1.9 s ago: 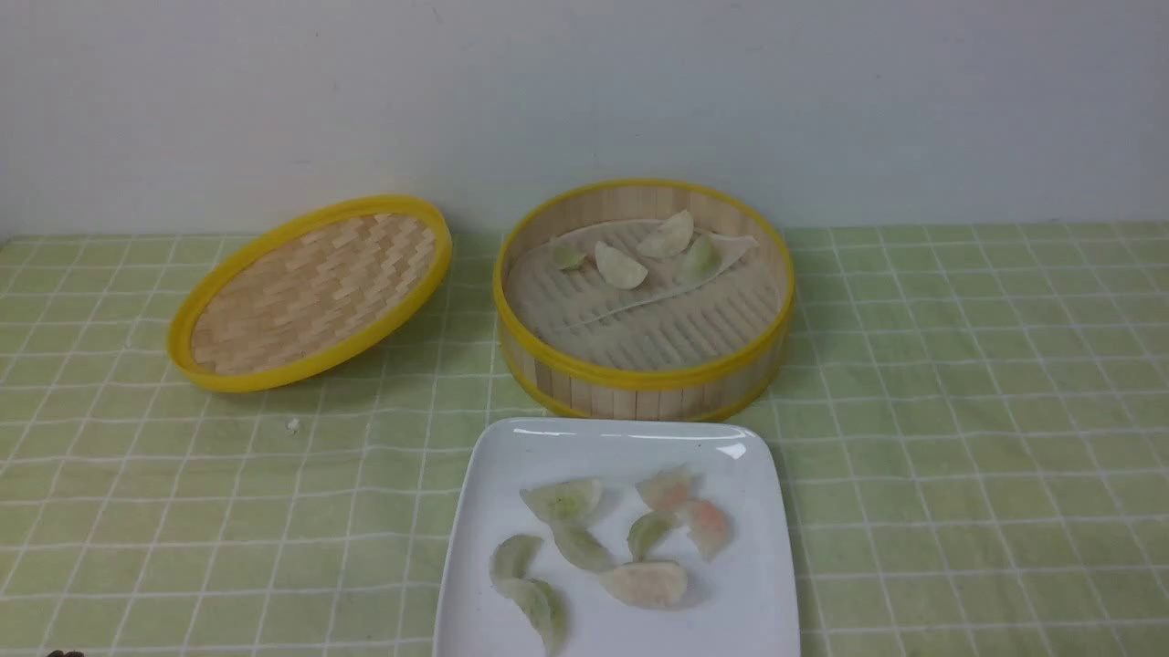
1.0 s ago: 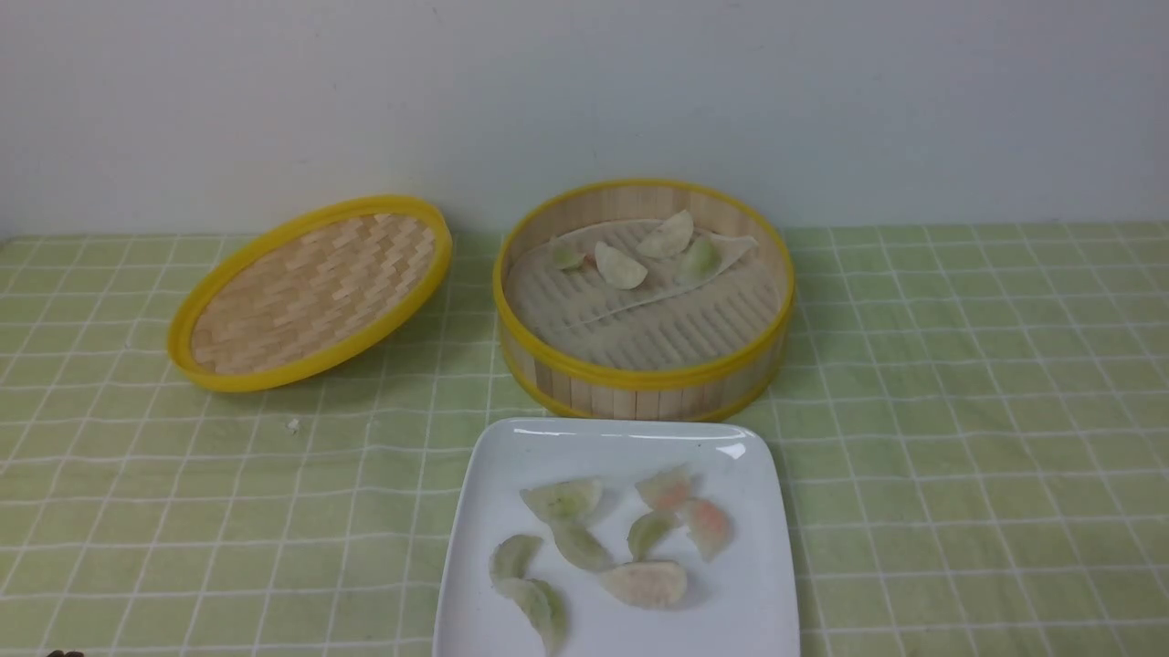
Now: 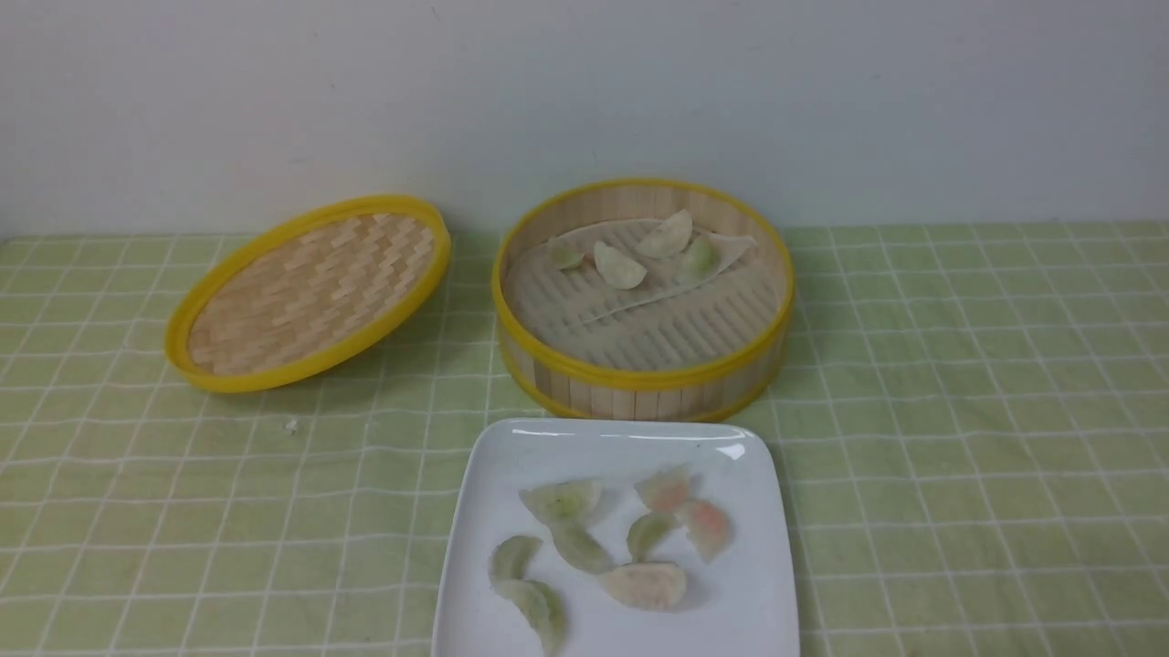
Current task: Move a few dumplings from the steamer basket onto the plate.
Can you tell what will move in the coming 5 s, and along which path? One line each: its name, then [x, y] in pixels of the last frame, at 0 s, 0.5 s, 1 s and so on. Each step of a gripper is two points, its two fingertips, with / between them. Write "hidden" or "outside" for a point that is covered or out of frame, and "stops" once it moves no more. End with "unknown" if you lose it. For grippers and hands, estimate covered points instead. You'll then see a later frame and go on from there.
small green dumpling: [568, 256] [568, 256] [568, 256] [568, 256] hidden hidden hidden hidden hidden [570, 553] [601, 589]
robot's left gripper: outside outside [360, 371]/[360, 371] [536, 210]/[536, 210] [573, 225]/[611, 240] [566, 252]/[601, 276] [568, 245]/[583, 255] [546, 195]/[564, 205] [541, 333]/[560, 340] [532, 563]/[550, 574] [537, 548]/[590, 575]
robot's right gripper: outside outside outside [1100, 482]/[1100, 482] [1078, 479]/[1078, 479] [1078, 479]/[1078, 479] [1078, 480]/[1078, 480] [1068, 480]/[1068, 480] [1067, 483]/[1067, 483] [1064, 491]/[1064, 491] [1062, 456]/[1062, 456]

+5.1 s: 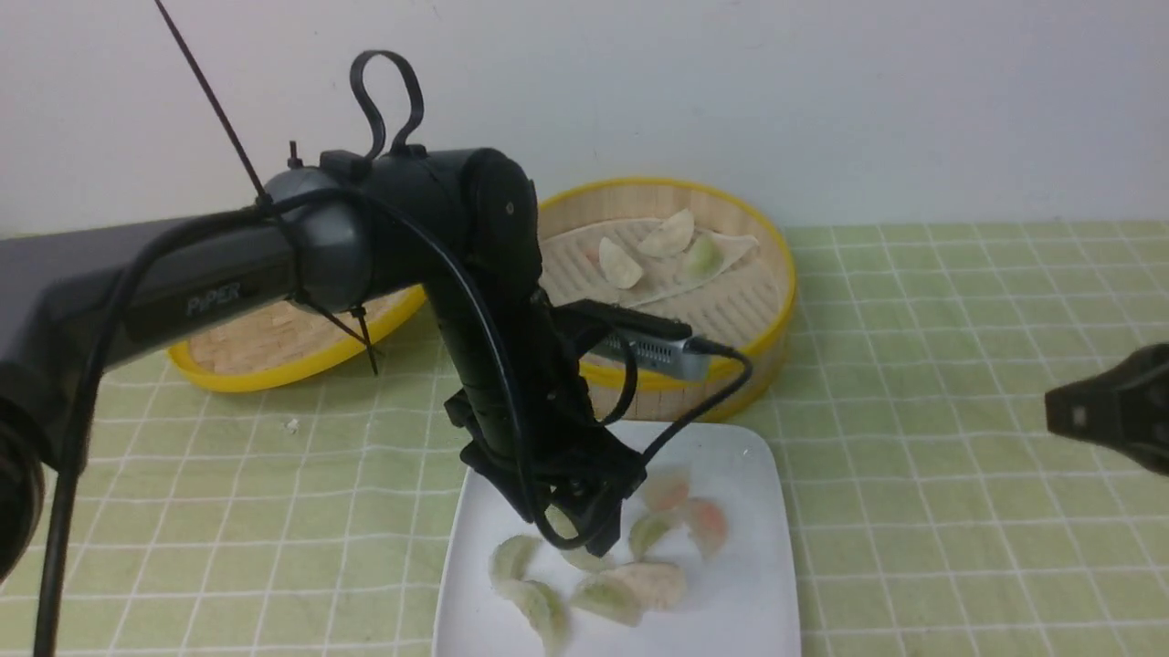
plump green dumpling: [701, 259] [701, 259] [701, 259] hidden hidden [690, 246] [711, 471] [705, 593] [703, 617] stops
robot's left gripper: [545, 523]/[600, 552] [565, 375]/[566, 375] [452, 210]/[452, 210] [199, 105]/[199, 105] [193, 102]/[193, 102] [192, 102]/[192, 102] [224, 204]/[224, 204] [238, 253]/[238, 253] [195, 238]/[195, 238] [243, 185]/[243, 185] [192, 265]/[192, 265]
robot's right gripper: [1061, 421]/[1061, 421] [885, 174]/[886, 174] [689, 234]/[724, 230] [665, 253]/[707, 240] [678, 266]/[714, 254] [653, 164]/[696, 158] [679, 522]/[728, 501] [681, 596]/[750, 572] [840, 327]/[857, 325] outside outside

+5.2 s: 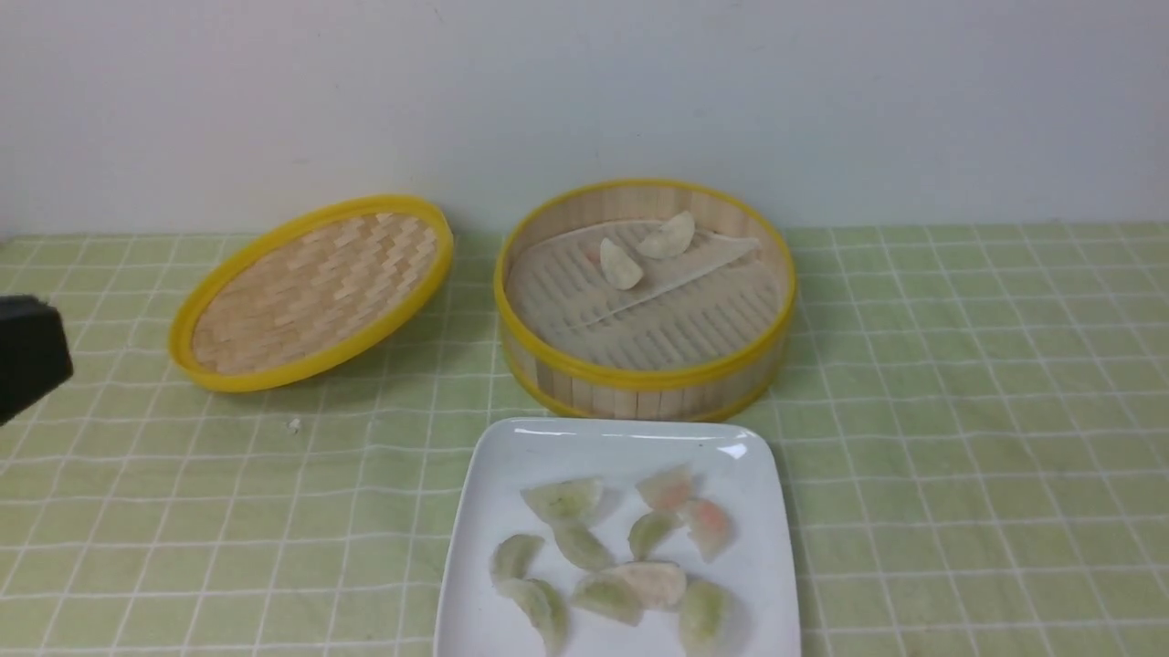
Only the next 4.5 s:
robot's left gripper: [69, 342]/[69, 342] [125, 539]/[125, 539] [62, 608]/[62, 608] outside stops

